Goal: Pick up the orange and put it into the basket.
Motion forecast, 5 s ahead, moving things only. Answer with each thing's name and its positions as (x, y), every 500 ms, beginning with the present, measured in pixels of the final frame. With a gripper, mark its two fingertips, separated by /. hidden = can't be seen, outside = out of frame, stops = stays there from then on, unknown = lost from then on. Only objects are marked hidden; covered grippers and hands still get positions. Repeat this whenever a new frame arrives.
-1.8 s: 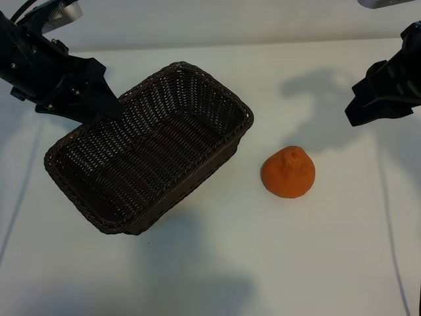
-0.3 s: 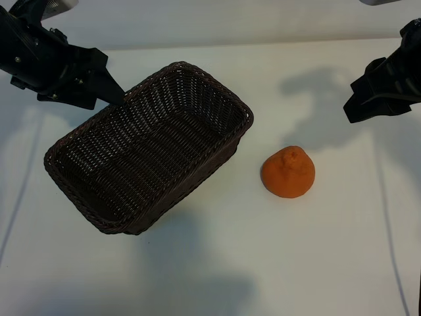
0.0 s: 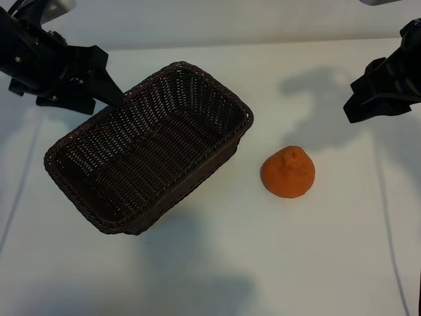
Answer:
dark brown wicker basket: (149, 149) (149, 149) (149, 149) (149, 149) (149, 149) (149, 149) (149, 149) (149, 149) (150, 149) (161, 154) (172, 159)
robot's left gripper: (94, 107)/(121, 101) (28, 108)/(52, 94) (2, 111)/(28, 95) (14, 160)/(41, 144) (20, 185)/(46, 168) (20, 182)/(46, 163) (27, 197)/(52, 178) (36, 189)/(58, 169) (59, 186)/(81, 167) (85, 198)/(106, 181) (90, 196)/(98, 191)

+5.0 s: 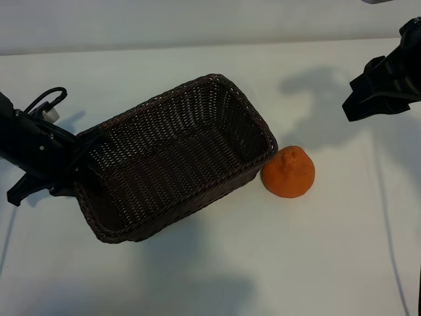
dark brown wicker basket: (174, 160) (150, 154) (130, 148) (130, 145) (144, 144) (155, 144) (156, 146) (154, 147) (155, 149) (157, 156) (160, 158)
robot's left gripper: (92, 196)/(99, 191) (62, 178)/(70, 174) (41, 149)/(50, 147) (41, 145)/(49, 143) (54, 142)/(62, 140) (72, 147)/(79, 145) (75, 148)/(82, 146) (73, 148)/(81, 146) (75, 152)/(82, 150) (77, 156)/(85, 155) (77, 156)/(85, 155)

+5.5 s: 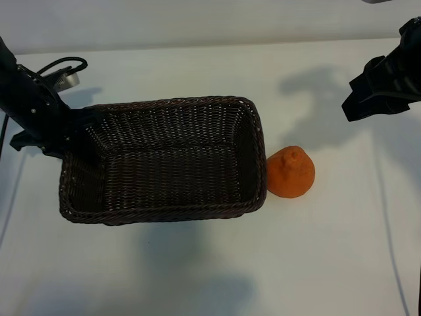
robot's left gripper: (88, 164)/(95, 162) (95, 167)/(102, 165) (96, 168)/(103, 166) (95, 168)/(102, 166) (93, 169)/(99, 167) (92, 169)/(99, 167) (89, 169)/(103, 165) (75, 169)/(101, 163) (74, 166)/(100, 159) (69, 150)/(96, 143) (61, 131)/(89, 124)

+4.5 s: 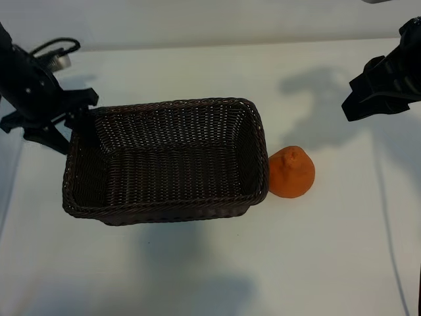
robot's left gripper: (69, 150)/(96, 143) (60, 131)/(88, 124) (41, 104)/(72, 96) (43, 116)/(74, 107) (63, 124)/(91, 114) (67, 122)/(94, 111) stops
robot's right gripper: (349, 112)/(373, 106) (349, 112)/(373, 106) (349, 112)/(373, 106) (349, 112)/(373, 106) (349, 112)/(373, 106) (348, 109)/(372, 102) (350, 107)/(375, 98) (336, 131)/(362, 122) (311, 143)/(336, 136) (301, 147)/(324, 142) (289, 164)/(311, 158)

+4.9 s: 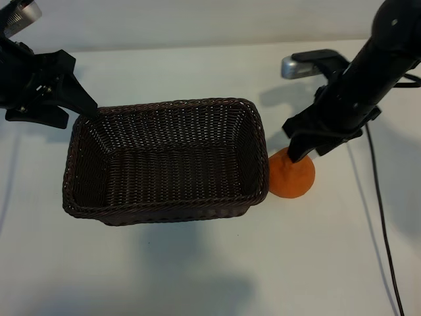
orange: (288, 172) (288, 172) (289, 172) (296, 168) (308, 154) (315, 137) (305, 130) (286, 129) (266, 128) (230, 135) (194, 141)
robot's right gripper: (292, 160)/(315, 155) (289, 171)/(311, 164) (297, 171)/(300, 170) (303, 174)/(305, 173) (314, 150)/(317, 150) (326, 134)/(328, 134) (326, 124)/(328, 123) (316, 122)/(318, 121) (271, 120)/(273, 119) (201, 137)/(203, 135) (194, 140)/(195, 138)

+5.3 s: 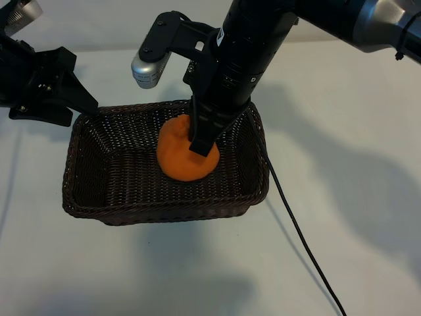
orange: (187, 149) (185, 153) (188, 164) (194, 176) (196, 180) stops
robot's right gripper: (194, 140)/(195, 138) (190, 147)/(191, 145) (191, 155)/(192, 153) (187, 169)/(197, 144) (189, 166)/(200, 140) (188, 135)/(200, 106) (217, 94)/(233, 70) (282, 115)/(298, 92) (309, 122)/(325, 100) (338, 99)/(356, 78) (342, 93)/(359, 72)

